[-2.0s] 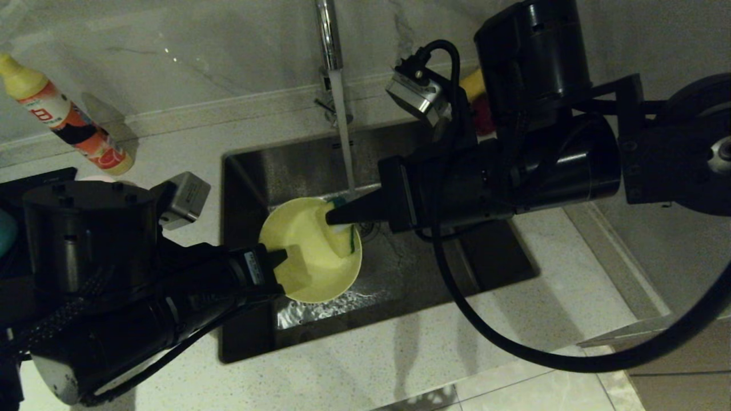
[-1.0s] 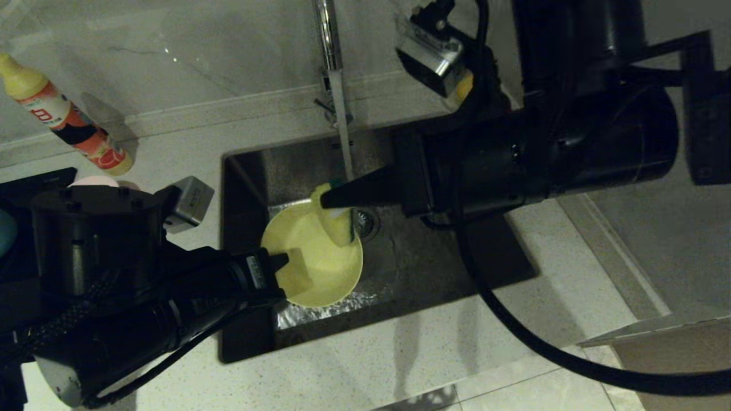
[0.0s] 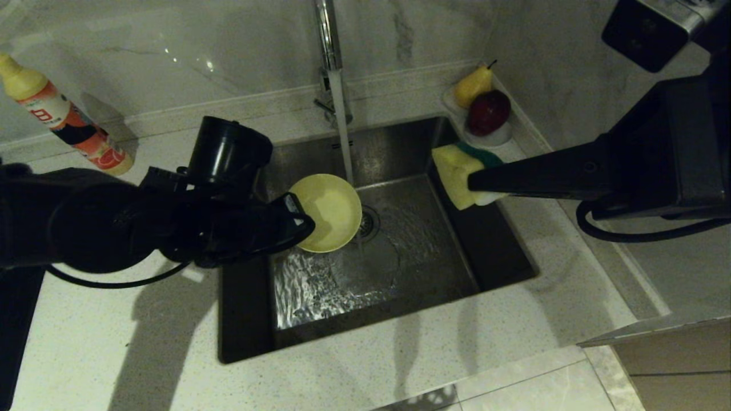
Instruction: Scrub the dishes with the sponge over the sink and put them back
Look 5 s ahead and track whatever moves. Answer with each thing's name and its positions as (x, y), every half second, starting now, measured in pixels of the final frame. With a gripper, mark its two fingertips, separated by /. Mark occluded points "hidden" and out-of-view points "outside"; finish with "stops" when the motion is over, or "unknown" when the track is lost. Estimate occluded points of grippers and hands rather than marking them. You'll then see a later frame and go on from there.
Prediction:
yellow bowl: (322, 213) (338, 200) (346, 200) (345, 209) (342, 203) (323, 182) (289, 146) (260, 108) (247, 96) (243, 120) (240, 144)
yellow and green sponge: (468, 176) (487, 181) (495, 191) (495, 196) (497, 198) (505, 208) (506, 223) (504, 233) (504, 234) (508, 233) (511, 232)
robot's left gripper: (294, 231)/(295, 230) (314, 218)/(315, 218) (322, 217)/(322, 217) (318, 231)/(318, 230) (320, 227)/(320, 227) (298, 202)/(299, 201) (259, 161)/(260, 161) (231, 111)/(232, 111) (204, 84)/(205, 84) (196, 78)/(197, 77) (211, 143)/(212, 143)
robot's right gripper: (472, 186)/(472, 187) (497, 194)/(498, 195) (503, 209)/(503, 210) (504, 211)/(504, 211) (505, 211)/(505, 212) (514, 221)/(514, 222) (516, 239)/(516, 239) (510, 249)/(511, 249) (511, 246)/(511, 246) (510, 248)/(511, 248) (518, 248)/(518, 248)

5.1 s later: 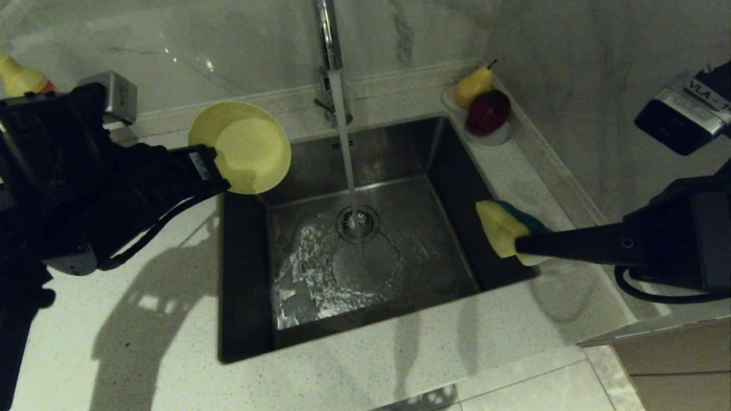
yellow bowl: (240, 147) (160, 178) (118, 213) (112, 237) (116, 254) (118, 263) stops
yellow and green sponge: (512, 232) (520, 238) (515, 242) (510, 249) (510, 252) (513, 256) (521, 264) (527, 266) (533, 256) (531, 263) (530, 269)
robot's left gripper: (208, 153)/(209, 153) (124, 208)/(125, 207) (92, 250)/(93, 249) (87, 274)/(88, 273) (89, 288)/(90, 288) (84, 313)/(109, 283) (18, 262)/(63, 206) (40, 161)/(50, 155) (92, 91)/(93, 91) outside outside
robot's right gripper: (519, 248)/(519, 248) (528, 254)/(528, 254) (521, 259)/(521, 259) (516, 266)/(516, 266) (516, 270)/(516, 270) (521, 276)/(521, 276) (529, 284)/(529, 284) (535, 285)/(536, 285) (540, 273)/(541, 274) (539, 282)/(539, 282) (537, 288)/(537, 288)

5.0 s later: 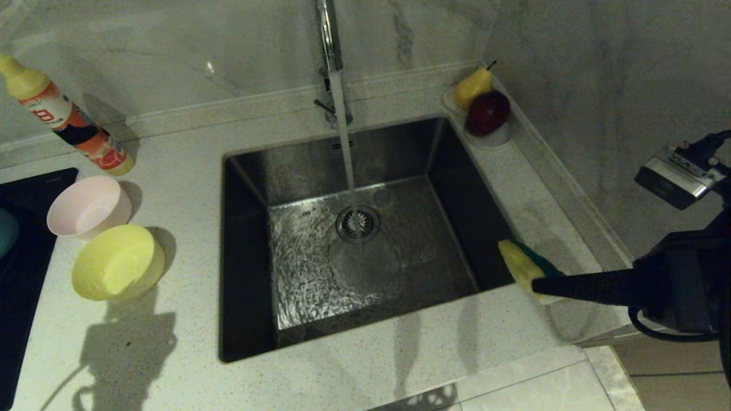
yellow and green sponge: (530, 269) (523, 276) (524, 275) (546, 270) (587, 269) (611, 288) (628, 308) (638, 330) (625, 335) (601, 327) (573, 307)
robot's right gripper: (537, 288)/(537, 288) (529, 299)/(529, 299) (531, 297)/(531, 297) (550, 294)/(551, 294) (593, 295)/(593, 294) (627, 319)/(627, 318) (627, 354)/(628, 353) (645, 375)/(646, 373) (630, 378)/(631, 377) (611, 367)/(611, 366) (577, 339)/(577, 337)

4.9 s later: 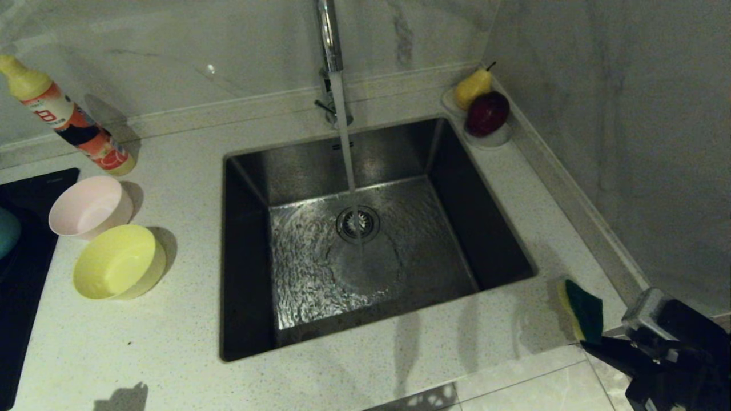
yellow and green sponge: (580, 313) (555, 291) (561, 268) (563, 266) (564, 263) (561, 260) (557, 254) (554, 245) (554, 239) (557, 233) (557, 233)
robot's right gripper: (585, 346)/(586, 345) (557, 319)/(558, 318) (561, 296)/(562, 295) (566, 290)/(567, 289) (564, 291)/(565, 290) (560, 292)/(561, 291) (559, 279)/(560, 278) (552, 270)/(553, 269) (552, 270)/(556, 266) (546, 282)/(572, 257) (537, 291)/(574, 259)

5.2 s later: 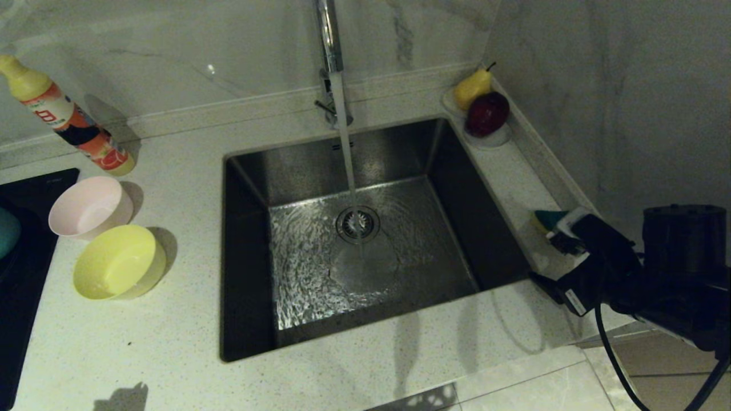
robot's right gripper: (536, 292)/(576, 261) (530, 285)/(576, 256) (529, 275)/(582, 249) (528, 274)/(585, 253) (529, 272)/(588, 254) (538, 258)/(587, 248) (565, 253)/(566, 252) (581, 251)/(582, 251) (580, 258)/(582, 258) (574, 259)/(575, 259) (571, 256)/(572, 256)

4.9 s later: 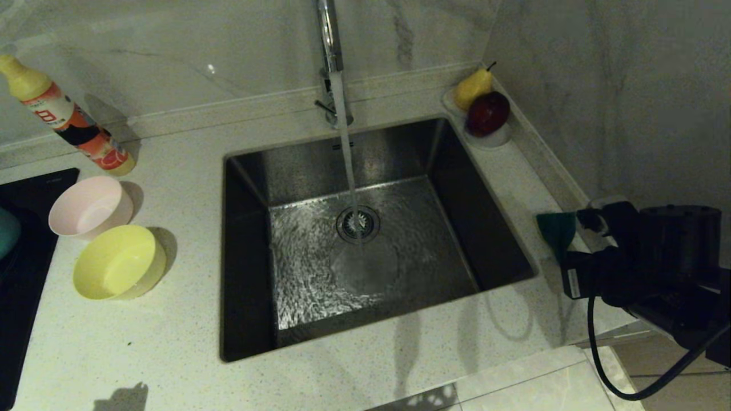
robot's right gripper: (571, 259)/(572, 258) (574, 251)/(575, 251) (578, 253)/(579, 253) (578, 260)/(579, 260) (570, 260)/(571, 260) (565, 252)/(566, 252) (574, 221)/(575, 221) (634, 267)/(635, 266) (717, 369)/(719, 368) outside outside

